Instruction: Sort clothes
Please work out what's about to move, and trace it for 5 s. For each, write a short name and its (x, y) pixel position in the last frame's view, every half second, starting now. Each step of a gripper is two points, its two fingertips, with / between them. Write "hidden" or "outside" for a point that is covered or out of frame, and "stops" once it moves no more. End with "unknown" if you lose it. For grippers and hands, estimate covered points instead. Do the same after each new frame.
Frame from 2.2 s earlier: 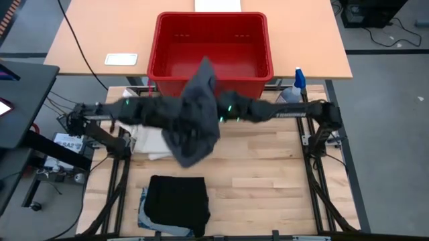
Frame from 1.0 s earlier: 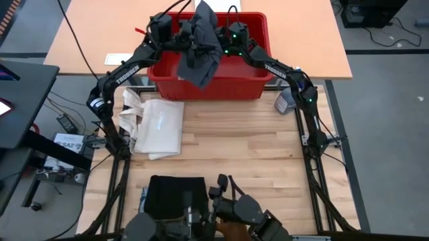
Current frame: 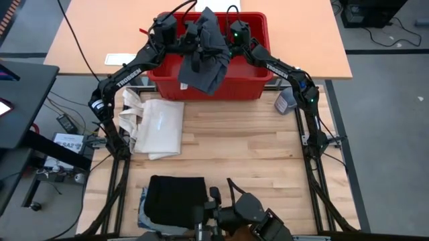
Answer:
gray folded shorts: (204, 56) (204, 65) (192, 93) (172, 132) (160, 159) (158, 167) (159, 176) (169, 187) (178, 196) (181, 200) (179, 201)
robot's left gripper: (221, 45)/(221, 49) (224, 53)/(223, 57) (204, 78)/(204, 82) (182, 125)/(182, 130) (160, 174)/(158, 180) (152, 186)/(150, 192) (155, 190)/(153, 196) (163, 203)/(160, 209) (174, 215)/(170, 220) (179, 222)/(176, 227) (164, 226)/(160, 240)
robot's right gripper: (196, 58)/(196, 55) (203, 67)/(202, 64) (189, 99)/(187, 95) (176, 140)/(175, 133) (155, 180)/(156, 172) (155, 194)/(156, 187) (159, 189)/(159, 182) (192, 206)/(192, 199) (221, 201)/(221, 192) (221, 198)/(223, 190) (210, 204)/(211, 195)

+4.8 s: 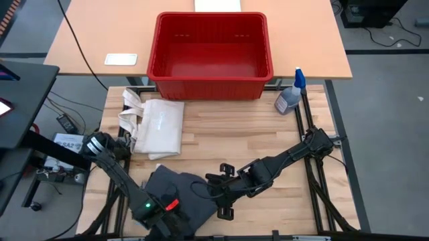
gray folded shorts: (180, 200) (178, 203) (176, 203) (180, 203) (181, 204) (182, 204) (181, 204) (180, 204) (183, 202) (210, 187) (236, 169)
black folded garment: (177, 203) (176, 202) (174, 201) (175, 201) (175, 201) (175, 201) (175, 201) (174, 201) (178, 197) (204, 179) (233, 159)
blue folded jeans: (167, 208) (166, 206) (166, 205) (166, 204) (166, 204) (166, 204) (166, 204) (166, 204) (169, 199) (195, 179) (225, 157)
robot's left gripper: (169, 222)/(165, 232) (160, 235)/outside (166, 201)/(166, 217) (171, 200)/(171, 212) (170, 203)/(170, 215) (182, 222)/(181, 236) outside outside (142, 236)/outside (167, 207)/(167, 215) (203, 164)/(205, 171)
robot's right gripper: (213, 201)/(214, 192) (208, 204)/(208, 196) (198, 213)/(198, 204) (186, 220)/(184, 211) (193, 218)/(192, 210) (197, 207)/(197, 200) (197, 208)/(197, 201) (205, 220)/(204, 213) (207, 225)/(207, 217) (210, 217)/(209, 208) (225, 185)/(227, 177)

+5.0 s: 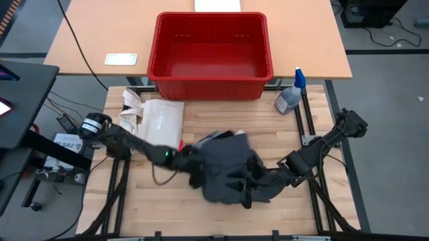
gray folded shorts: (236, 169) (241, 164) (241, 164) (241, 164) (241, 164) (241, 164) (242, 164) (245, 164) stops
black folded garment: (233, 159) (241, 153) (240, 153) (240, 153) (240, 153) (240, 153) (240, 153) (244, 153) stops
blue folded jeans: (225, 157) (237, 149) (235, 149) (235, 149) (235, 149) (235, 149) (236, 149) (240, 149) stops
robot's left gripper: (203, 164)/(205, 171) (208, 158)/(210, 163) (203, 163)/(206, 168) (203, 139)/(208, 143) (217, 132)/(222, 133) (211, 131)/(216, 132) (209, 138)/(216, 139) (221, 152)/(229, 149) stops
robot's right gripper: (225, 185)/(227, 177) (231, 172)/(235, 166) (240, 166)/(245, 162) (247, 155)/(252, 149) (250, 133)/(253, 126) (259, 128)/(263, 124) (249, 143)/(254, 137) (252, 147)/(255, 138) (261, 152)/(264, 143) (283, 160)/(286, 151) (270, 162)/(273, 154)

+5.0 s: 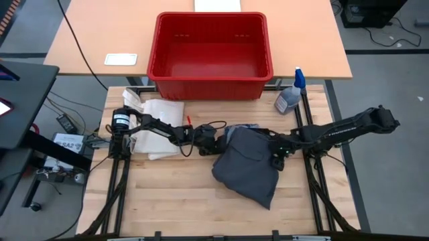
gray folded shorts: (246, 165) (244, 159) (245, 155) (247, 160) (247, 162) (247, 159) (247, 158) (247, 157) (247, 157) (248, 155) (253, 150)
black folded garment: (247, 154) (244, 148) (244, 146) (243, 148) (242, 149) (241, 147) (242, 146) (242, 146) (242, 146) (243, 145) (245, 142)
blue folded jeans: (243, 149) (240, 145) (240, 143) (238, 146) stops
robot's left gripper: (224, 152)/(231, 150) (226, 151)/(233, 149) (232, 145)/(236, 144) (221, 156)/(228, 156) (206, 153)/(212, 154) (210, 150)/(217, 148) (215, 133)/(219, 130) (215, 119)/(222, 119) (216, 125)/(223, 125) (217, 128)/(223, 129) (223, 145)/(226, 145)
robot's right gripper: (270, 162)/(273, 154) (255, 151)/(257, 143) (259, 151)/(262, 144) (259, 150)/(262, 143) (258, 150)/(261, 143) (255, 135)/(259, 128) (255, 133)/(257, 126) (257, 144)/(259, 138) (258, 156)/(259, 150) (251, 159)/(253, 152) (254, 150)/(255, 143)

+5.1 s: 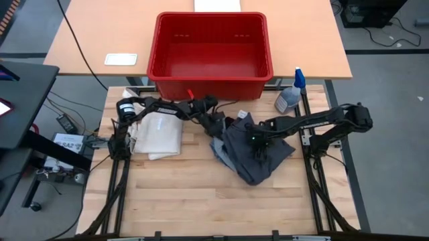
robot's left gripper: (224, 143)/(227, 143) (226, 144)/(226, 144) (228, 141)/(230, 141) (228, 139)/(231, 140) (228, 138)/(233, 137) (225, 134)/(230, 130) stops
robot's right gripper: (254, 149)/(256, 142) (256, 146)/(257, 138) (251, 146)/(253, 137) (253, 147)/(253, 138) (253, 148)/(253, 138) (256, 143)/(257, 134) (257, 126)/(263, 118) (238, 131)/(243, 124) (229, 136)/(232, 129) (225, 139)/(227, 132) (230, 133)/(233, 125)

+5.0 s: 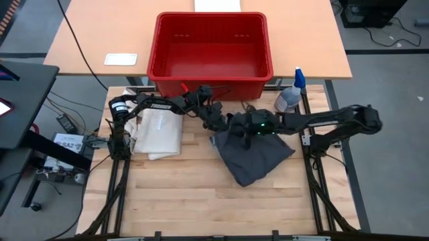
gray folded shorts: (251, 148) (251, 148) (249, 147) (251, 149) (255, 151) (246, 147) (237, 142) (228, 138) (223, 140) (219, 141) (217, 141)
blue folded jeans: (237, 142) (237, 142) (235, 141) (237, 144) (240, 147) (232, 143) (225, 139) (218, 136) (215, 138) stops
robot's left gripper: (224, 133)/(228, 131) (224, 133)/(229, 130) (224, 137)/(228, 134) (224, 138)/(229, 135) (225, 140)/(232, 141) (227, 147)/(229, 148) (218, 124)/(218, 124) (200, 132)/(201, 133) stops
robot's right gripper: (230, 133)/(233, 125) (228, 145)/(230, 137) (214, 140)/(216, 133) (229, 140)/(230, 133) (264, 158)/(267, 152) (265, 161)/(270, 156) (268, 160)/(274, 157) (254, 151)/(259, 154) (245, 142)/(253, 146) (236, 149)/(245, 153) (235, 154)/(244, 157)

